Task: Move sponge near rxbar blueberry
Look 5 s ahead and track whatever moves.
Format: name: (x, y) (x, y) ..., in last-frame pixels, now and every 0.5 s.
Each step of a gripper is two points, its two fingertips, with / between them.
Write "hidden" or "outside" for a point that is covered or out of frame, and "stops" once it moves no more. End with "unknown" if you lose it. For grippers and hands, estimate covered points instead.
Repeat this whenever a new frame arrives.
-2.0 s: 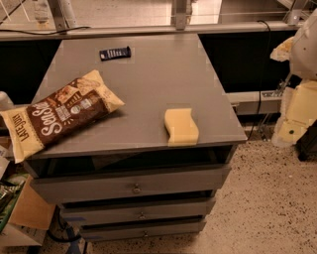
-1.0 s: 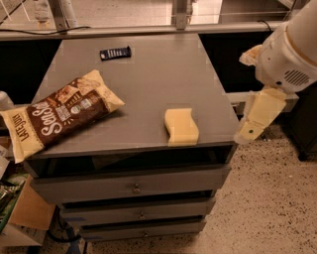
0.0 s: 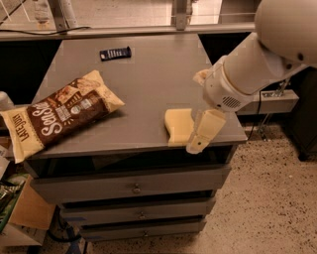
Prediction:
yellow sponge: (181, 127) (181, 127) (181, 127) (181, 128) (181, 129) (186, 113) (189, 98) (184, 88) (174, 70) (163, 58) (153, 57)
robot gripper with yellow fingers: (191, 151)/(194, 78) (182, 157)/(187, 89) (179, 163)/(185, 98) (178, 157)/(183, 106) (177, 151)/(180, 115) (183, 134)/(186, 98) (188, 119)/(190, 83) (182, 109)/(186, 74) (171, 89)/(176, 58) (159, 75)/(165, 48) (147, 71)/(155, 48)

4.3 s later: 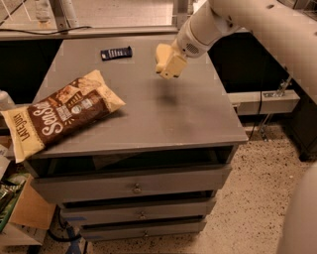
yellow sponge: (166, 59) (156, 57) (146, 56) (139, 55) (139, 57) (138, 57) (136, 54) (136, 51) (136, 54) (136, 58) (136, 58)
robot gripper with yellow fingers: (163, 76)/(169, 48) (151, 72)/(159, 48) (138, 69)/(148, 48) (130, 66)/(142, 48) (130, 68)/(142, 50) (130, 68)/(141, 50) (128, 65)/(139, 47) (129, 64)/(140, 44) (128, 67)/(142, 41) (126, 71)/(144, 39) (130, 71)/(151, 36)

